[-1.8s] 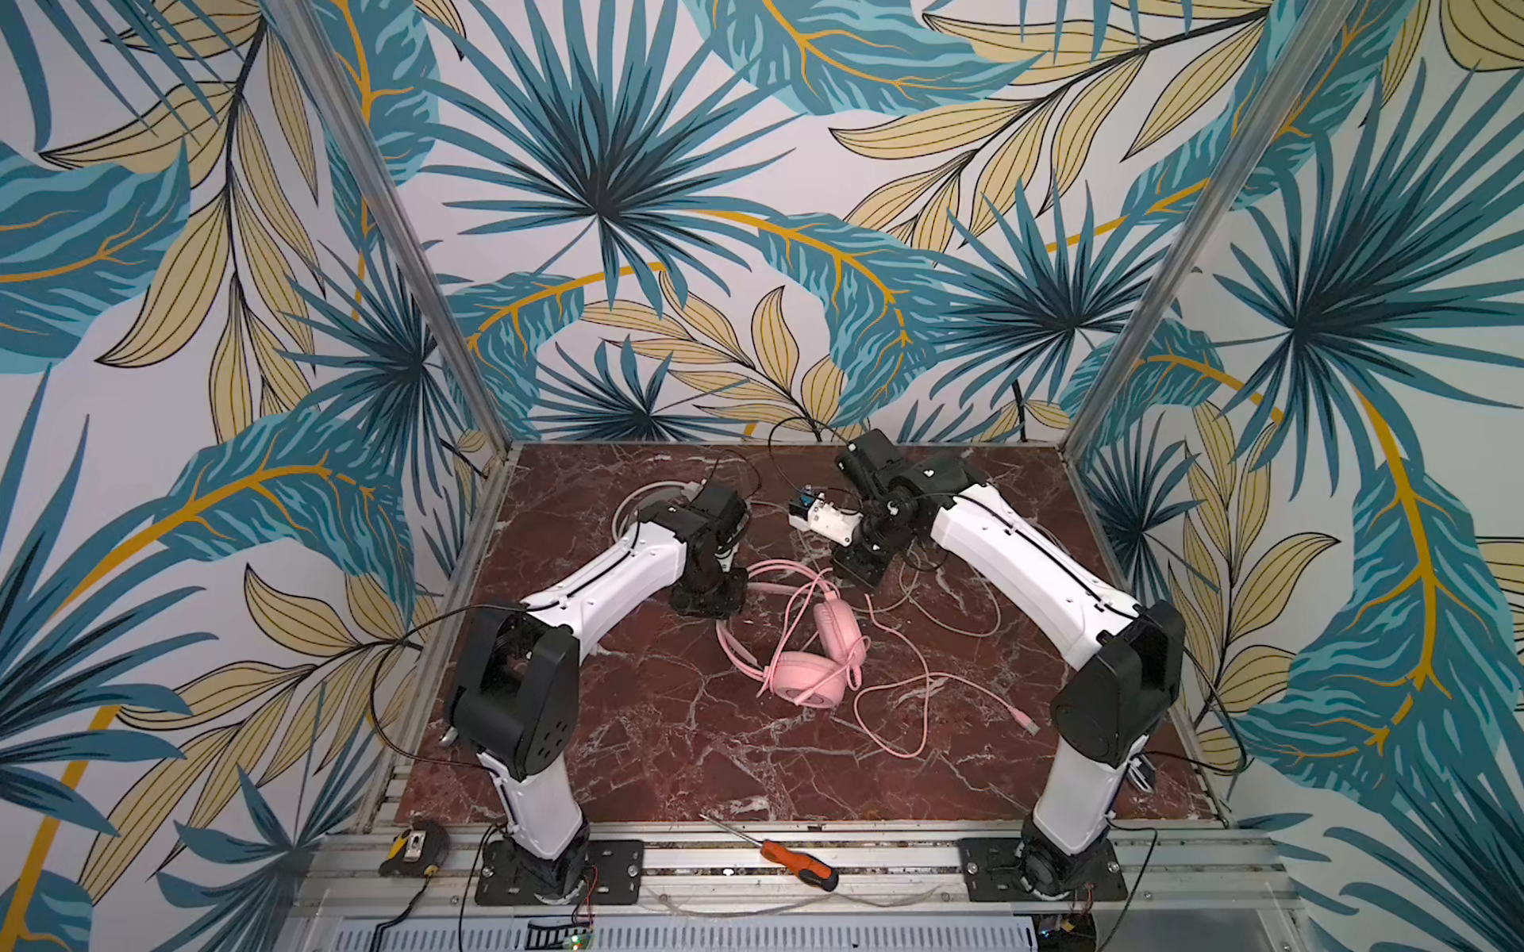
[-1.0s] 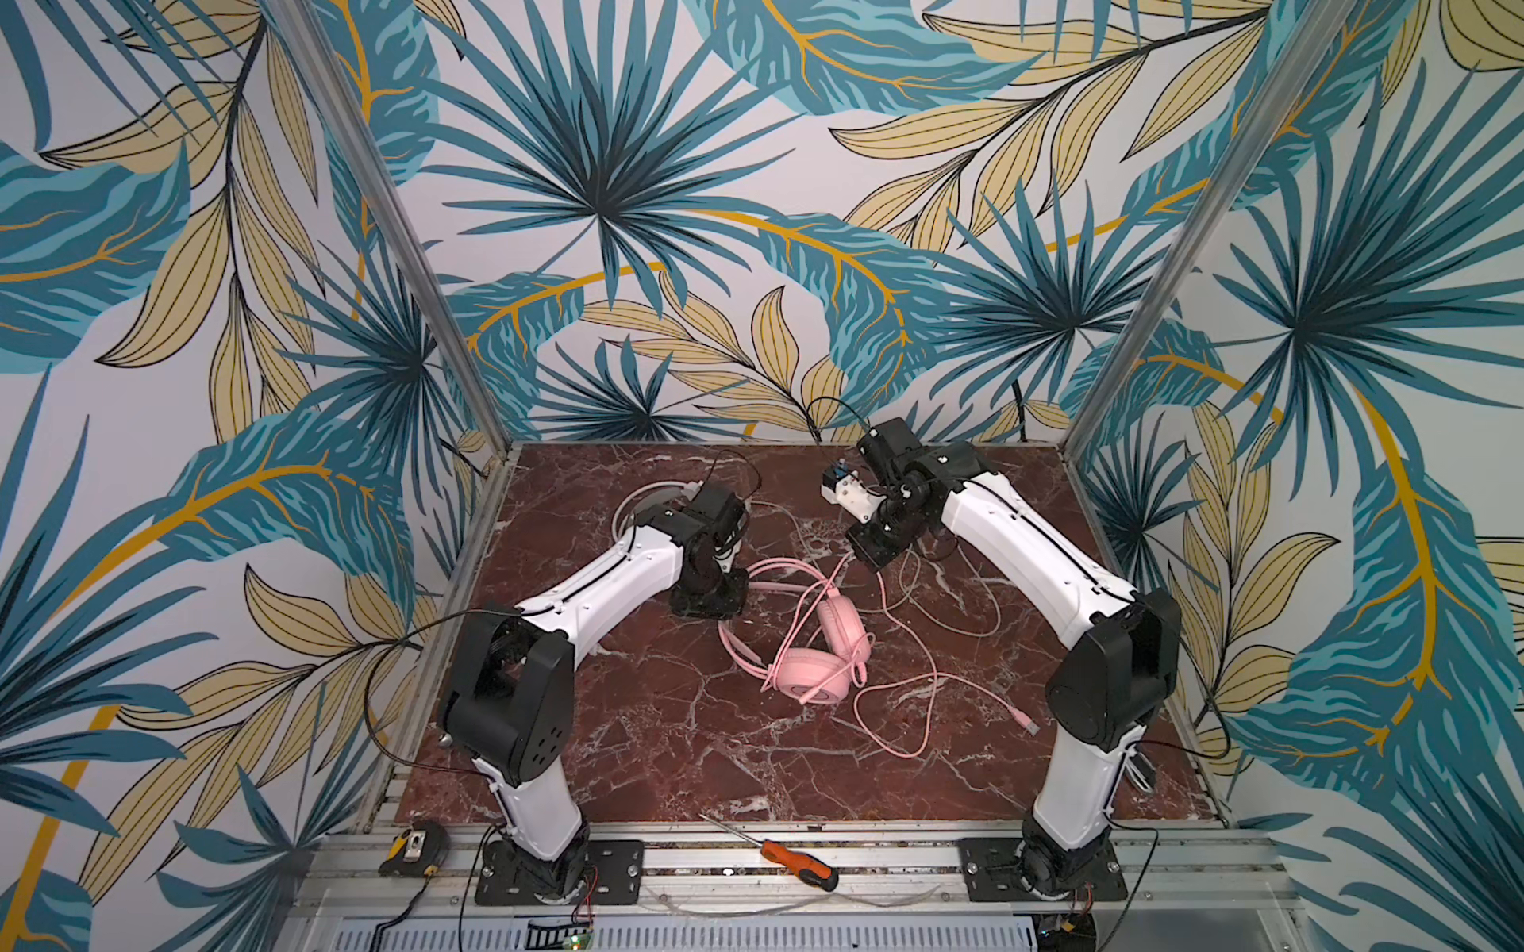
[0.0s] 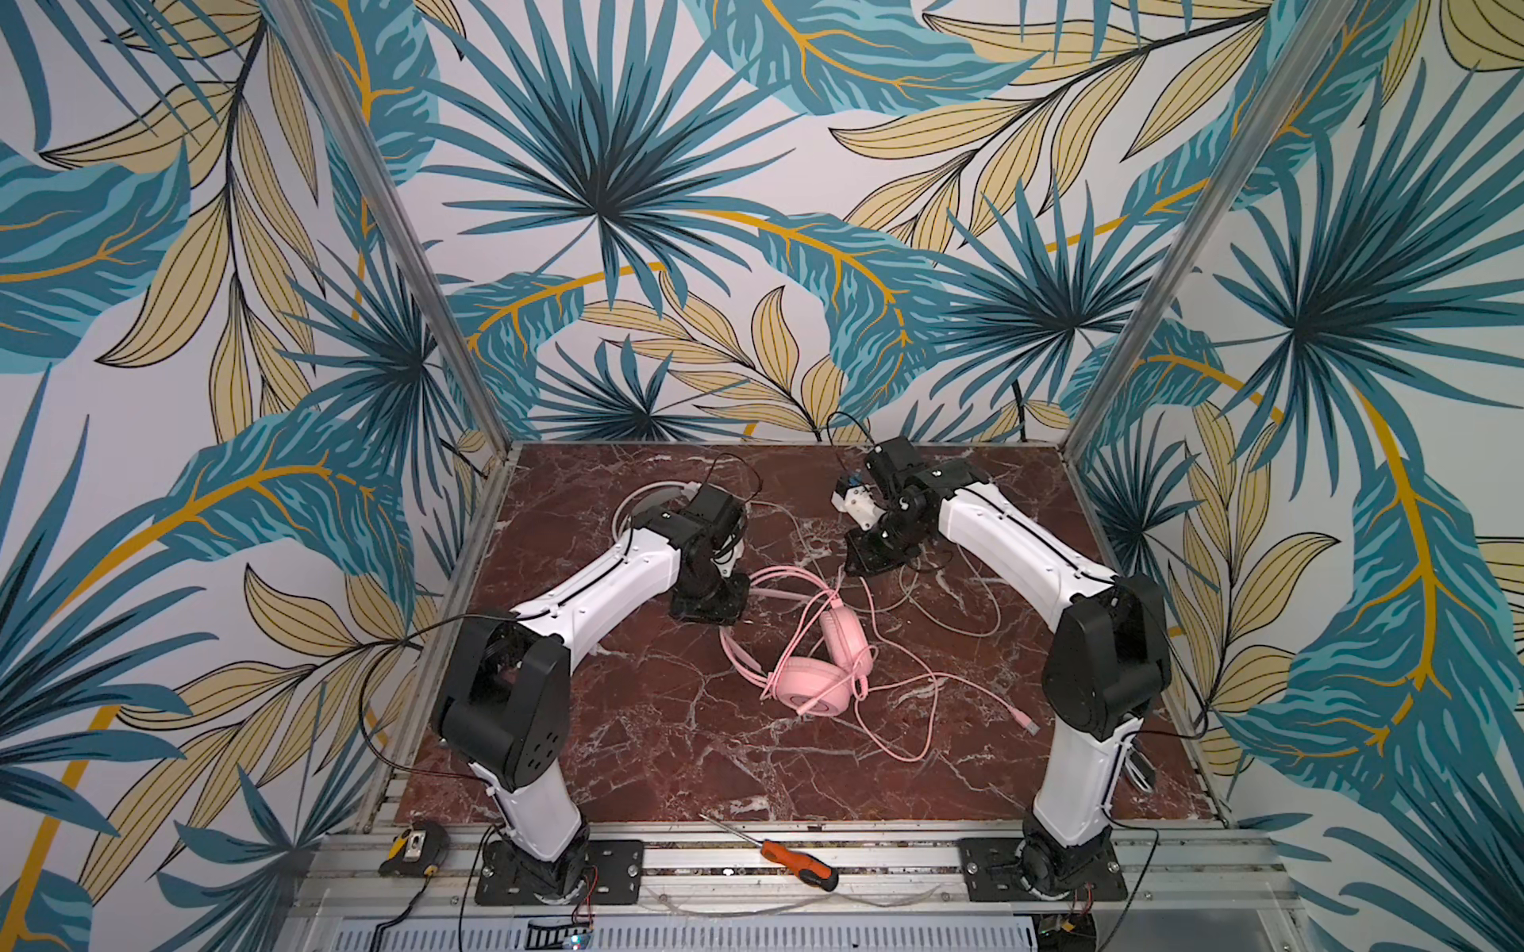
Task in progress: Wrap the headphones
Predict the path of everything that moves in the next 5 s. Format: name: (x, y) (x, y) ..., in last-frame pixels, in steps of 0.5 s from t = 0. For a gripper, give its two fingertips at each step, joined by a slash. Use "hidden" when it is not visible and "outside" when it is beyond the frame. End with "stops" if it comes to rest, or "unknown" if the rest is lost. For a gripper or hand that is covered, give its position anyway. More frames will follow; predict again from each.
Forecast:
pink headphones with cable: (803, 645) (803, 649) (803, 645) (805, 641) (805, 633) (805, 626) (805, 618) (802, 600) stops
right gripper: (848, 569)/(855, 574) (852, 596)/(859, 600) (872, 613)/(880, 618) (892, 638)/(901, 645) (902, 665)/(913, 672) (911, 692)/(924, 699) (913, 712)/(927, 719) stops

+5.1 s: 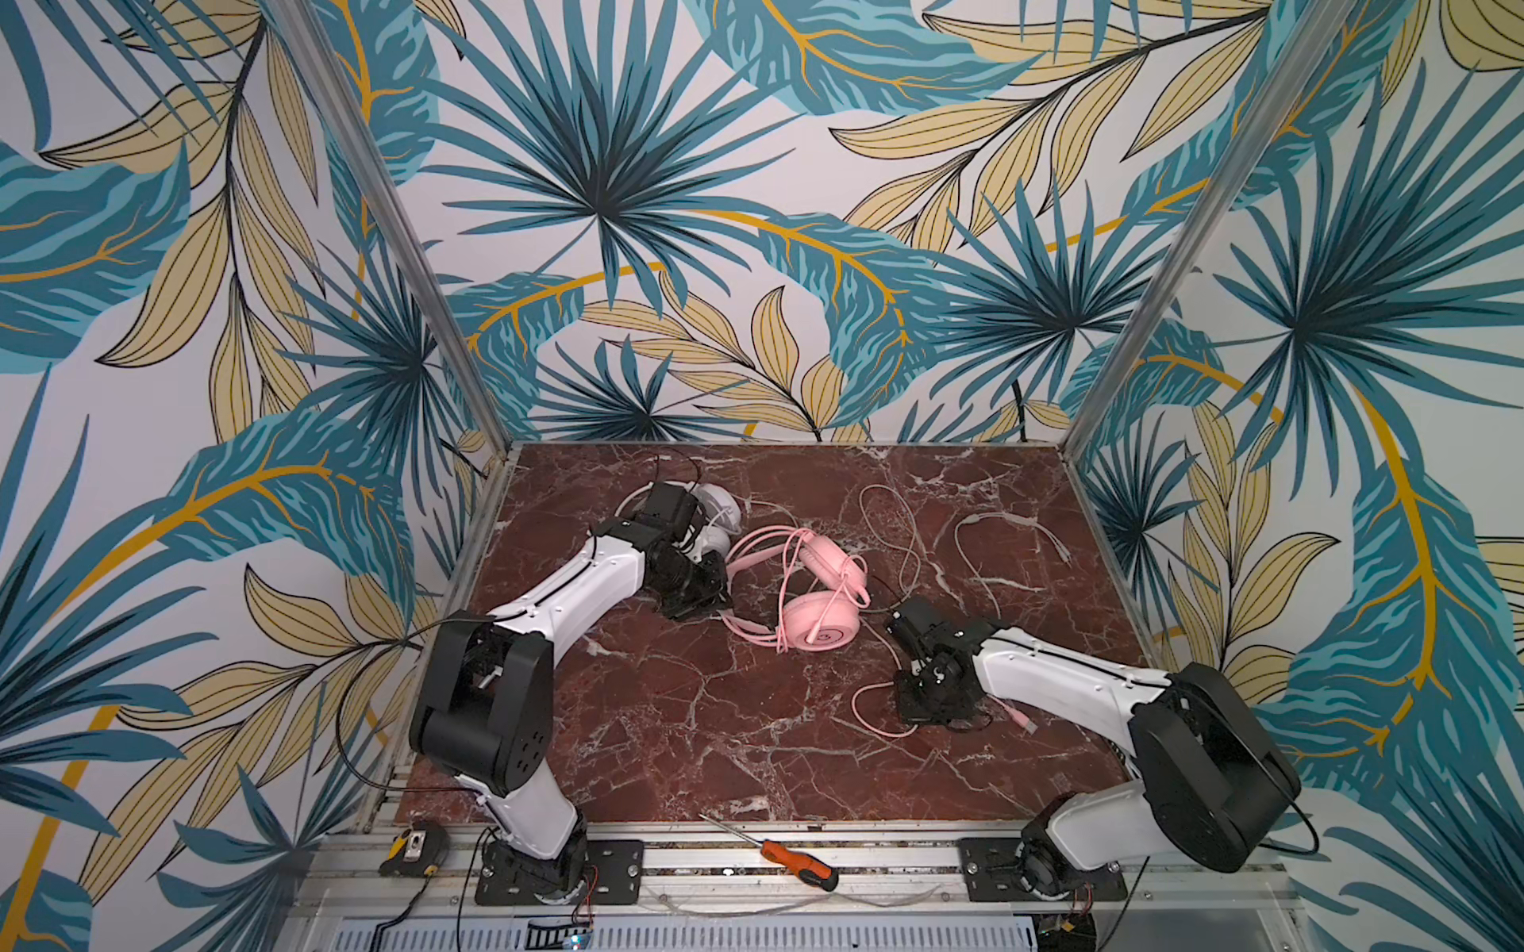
pink headphones with cable: (798, 590) (795, 585) (791, 583) (779, 588) (771, 598) (769, 600) (768, 600) (765, 600) (763, 601) (762, 599) (765, 587)
left gripper: (719, 612)/(726, 600) (717, 609)/(724, 597) (710, 609)/(717, 597) (698, 609)/(705, 597) (688, 615)/(698, 603) stops
right gripper: (905, 721)/(917, 724) (895, 721)/(905, 724) (888, 714)/(898, 721) (857, 666)/(864, 674) (834, 652)/(842, 660) (844, 668)/(855, 678) (865, 703)/(878, 711) (868, 728)/(882, 732) (871, 734)/(883, 736) (869, 721)/(878, 724) (839, 691)/(849, 698)

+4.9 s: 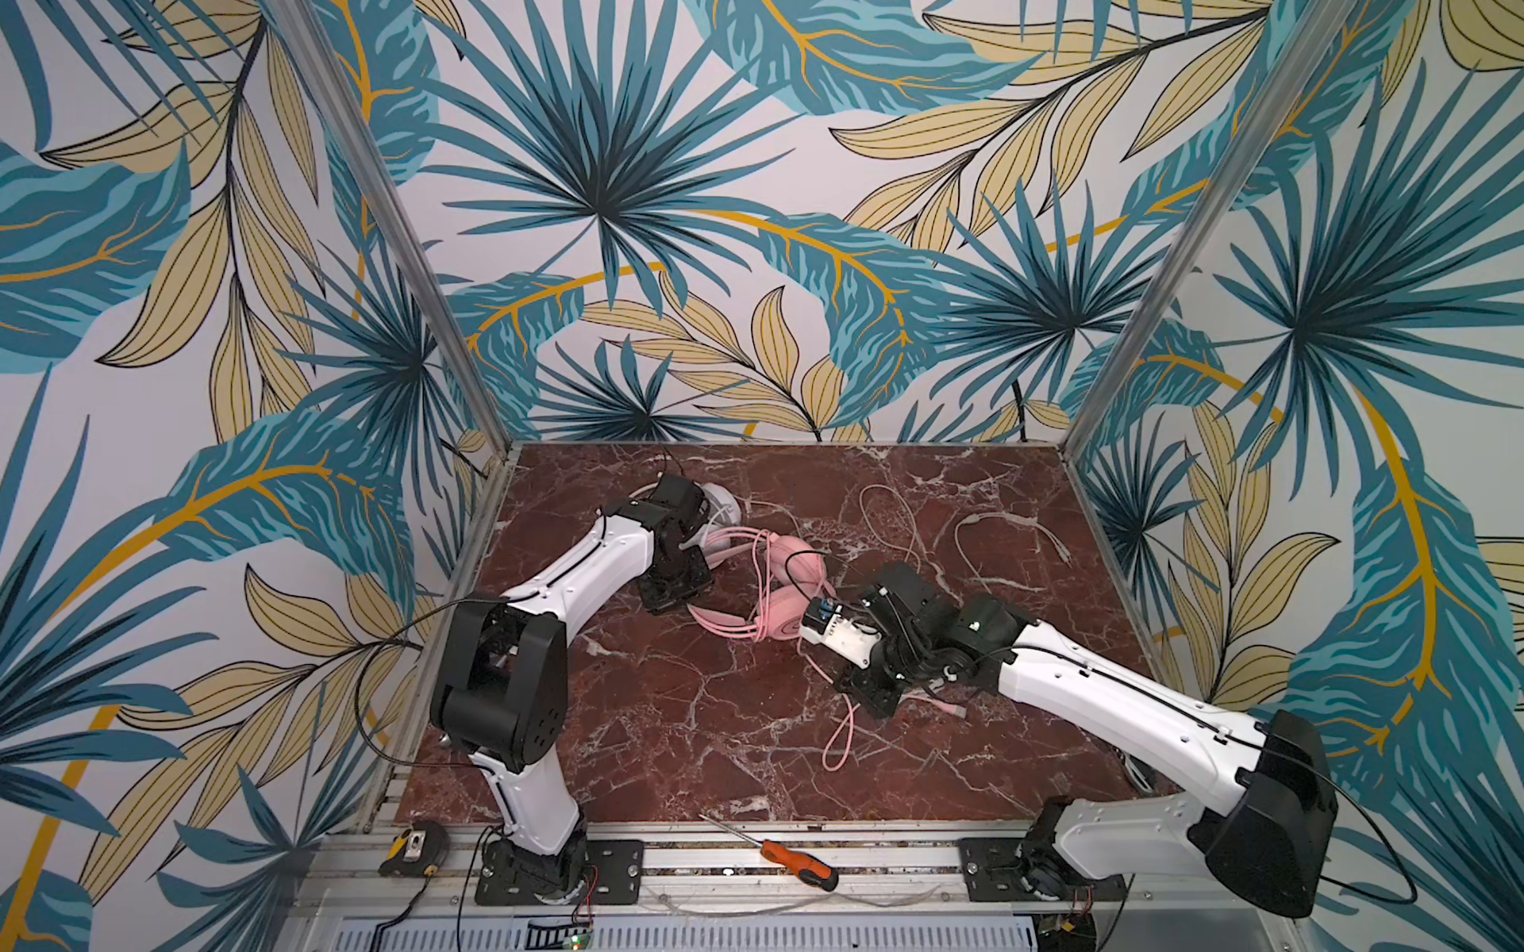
pink headphones with cable: (764, 588) (767, 583) (768, 580) (769, 578) (766, 579) (764, 581) (764, 581) (767, 578) (767, 578) (770, 573) (773, 554)
right gripper: (848, 693)/(857, 700) (805, 685)/(817, 693) (858, 682)/(873, 693) (905, 679)/(922, 690) (913, 709)/(932, 715) (908, 709)/(926, 713) (910, 719)/(926, 721) (907, 733)/(922, 735) (907, 731)/(919, 733) (899, 729)/(909, 733) (867, 721)/(875, 727)

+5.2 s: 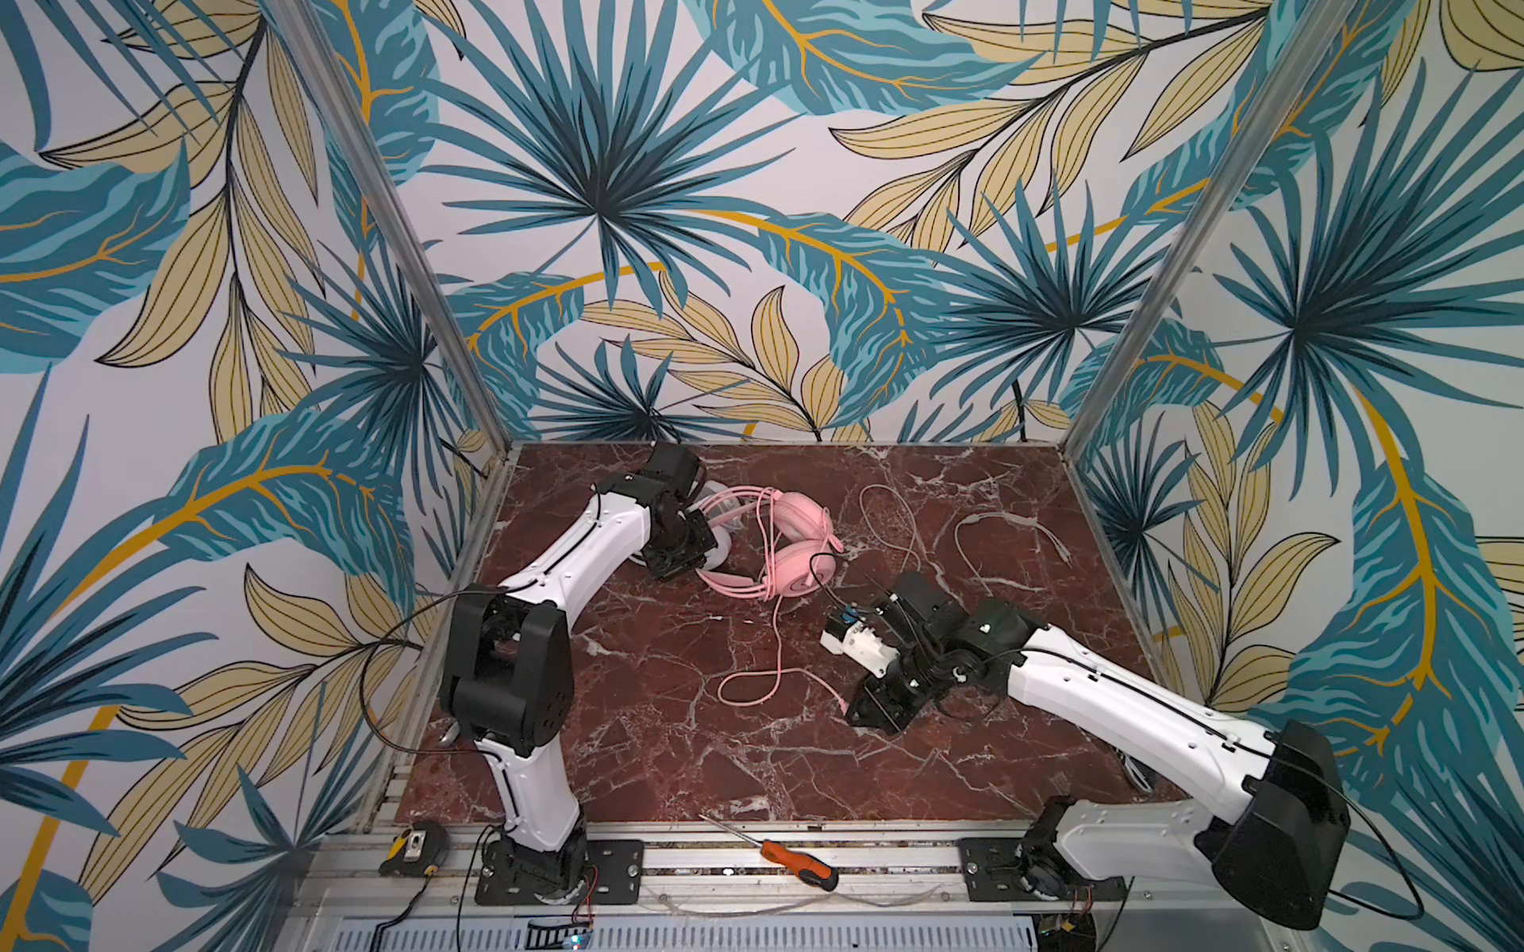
pink headphones with cable: (774, 543) (774, 547) (781, 576) (789, 599) (795, 614) (799, 626) (801, 617) (803, 585) (809, 567) (802, 549) (794, 532)
left gripper: (695, 571)/(705, 559) (695, 574)/(705, 562) (701, 588)/(711, 577) (707, 601)/(716, 589) (712, 608)/(722, 597) (719, 612)/(729, 600) (724, 606)/(734, 595) (727, 590)/(736, 578) (734, 581)/(742, 569) stops
right gripper: (848, 716)/(855, 724) (819, 688)/(824, 695) (822, 597)/(827, 604) (846, 518)/(851, 525) (900, 486)/(905, 493) (945, 502)/(950, 509) (951, 542)/(958, 546) (944, 575)/(951, 579) (924, 593)/(932, 597) (908, 616)/(915, 621) (891, 640)/(899, 645)

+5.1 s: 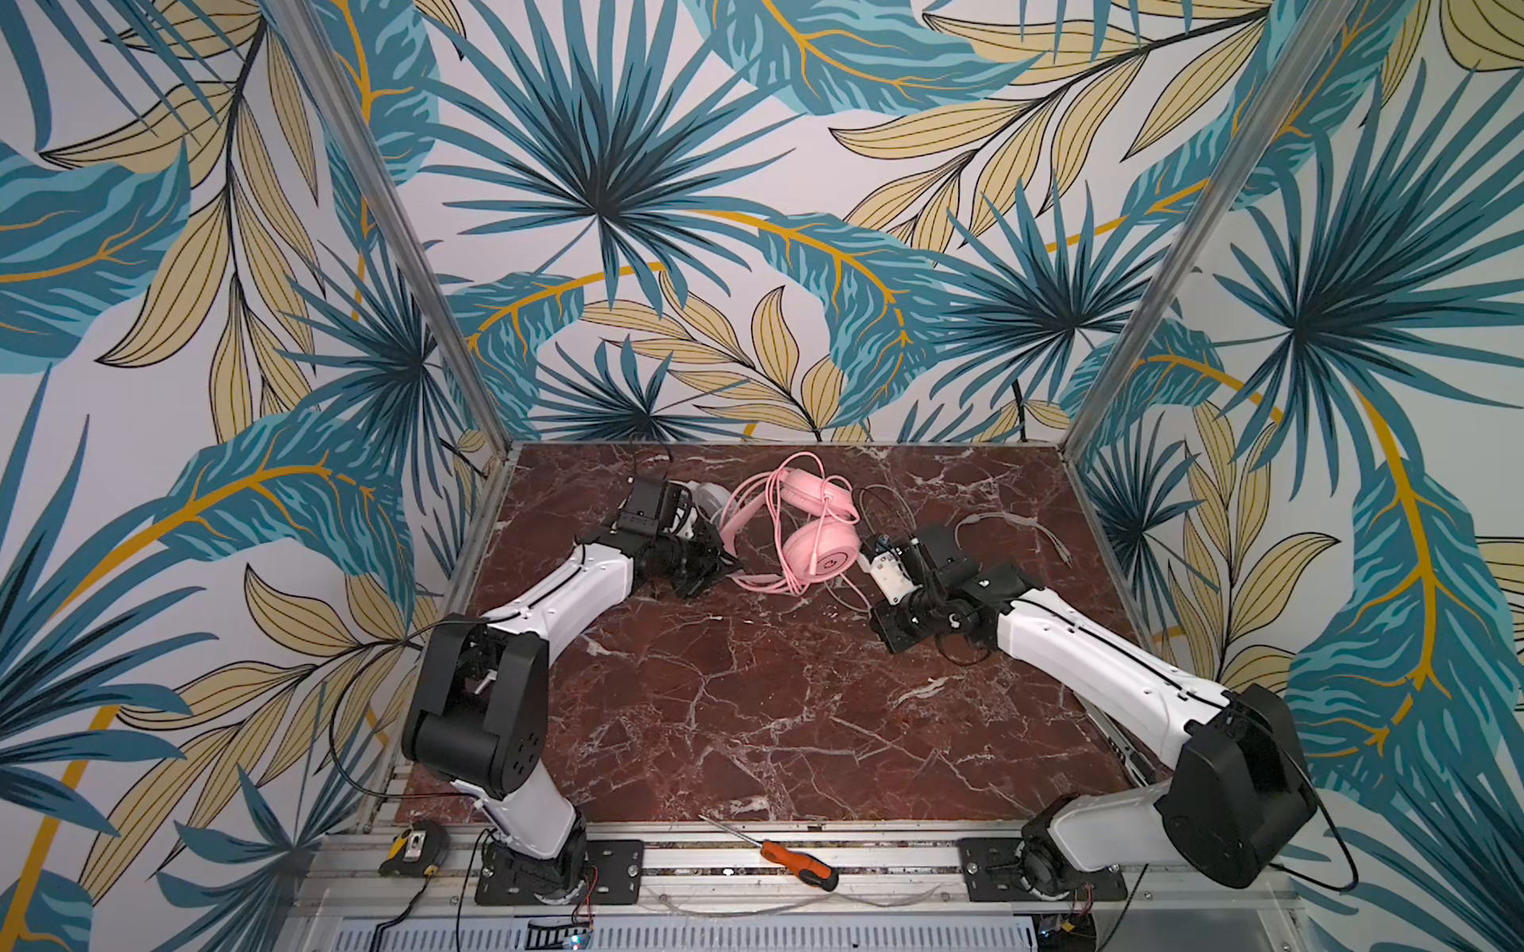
pink headphones with cable: (793, 528) (790, 531) (787, 536) (783, 552) (783, 566) (786, 582) (793, 599) (800, 610) (803, 616) stops
left gripper: (726, 571)/(734, 559) (718, 575)/(727, 563) (711, 580)/(720, 568) (705, 587)/(715, 575) (708, 592)/(718, 580) (712, 599)/(722, 587) (719, 605)/(728, 593) (723, 611)/(733, 599) stops
right gripper: (888, 645)/(895, 650) (862, 656)/(869, 662) (836, 667)/(844, 674) (817, 676)/(824, 683) (808, 666)/(815, 673) (797, 653)/(804, 660) (779, 636)/(786, 643) (771, 623)/(779, 630) (773, 624)/(780, 630) (775, 631)/(782, 637) (777, 636)/(785, 641)

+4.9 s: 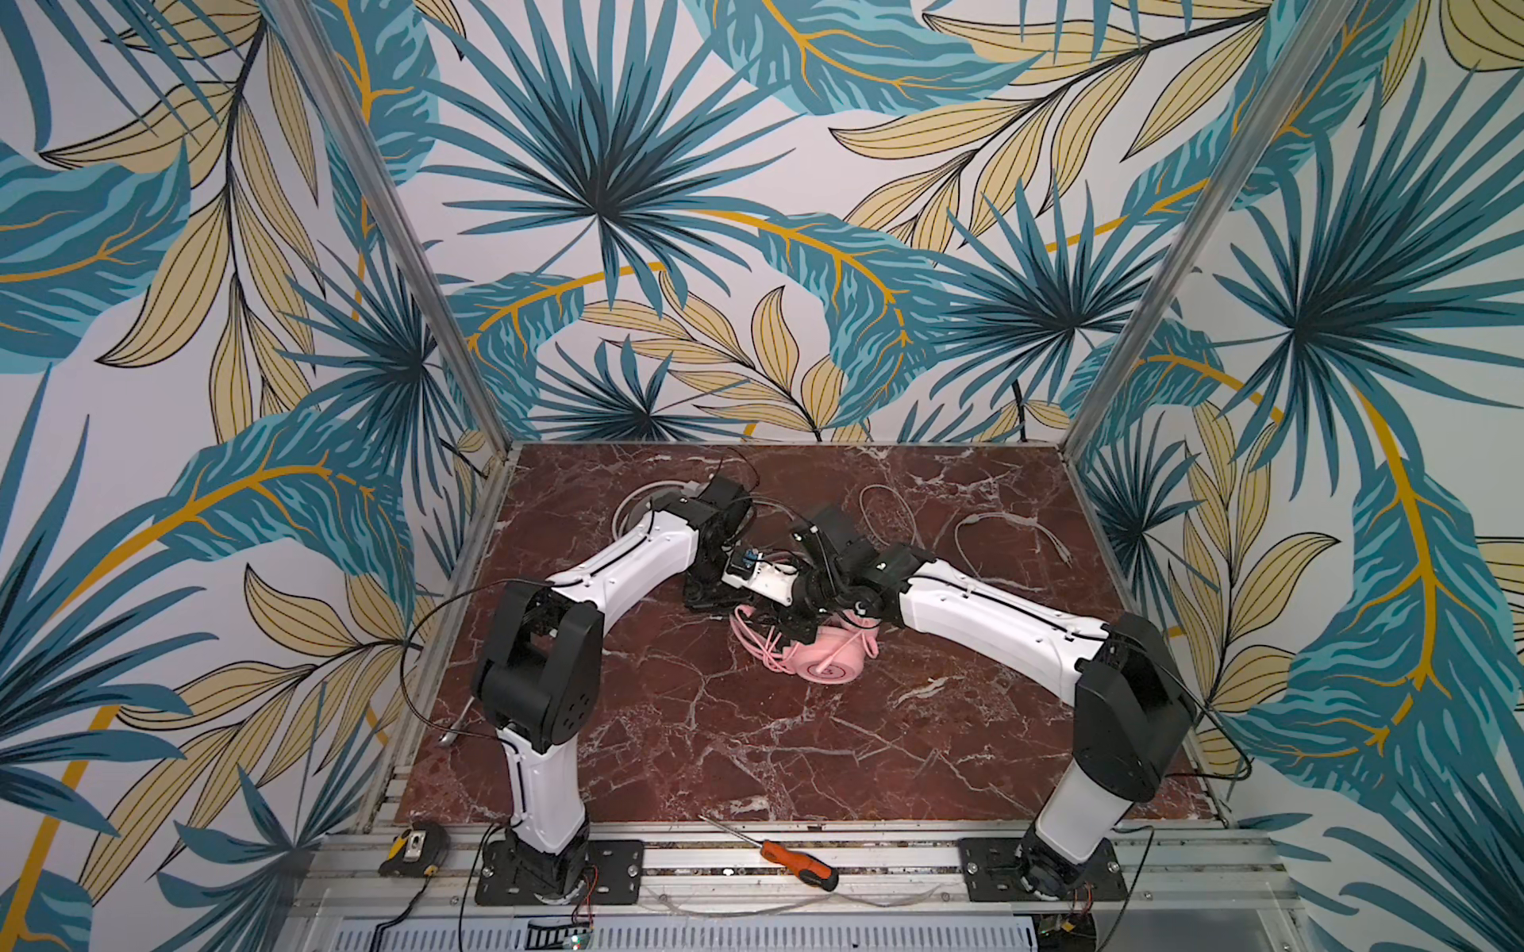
left gripper: (724, 616)/(734, 605) (725, 619)/(735, 607) (726, 622)/(736, 610) (725, 625)/(735, 613) (721, 629)/(731, 617) (715, 636)/(724, 624) stops
right gripper: (776, 638)/(783, 643) (782, 630)/(789, 635) (785, 620)/(793, 627) (789, 608)/(799, 618) (806, 607)/(817, 619) (818, 639)/(830, 650) (811, 693)/(823, 701) (796, 734)/(810, 740) (789, 750)/(804, 754) stops

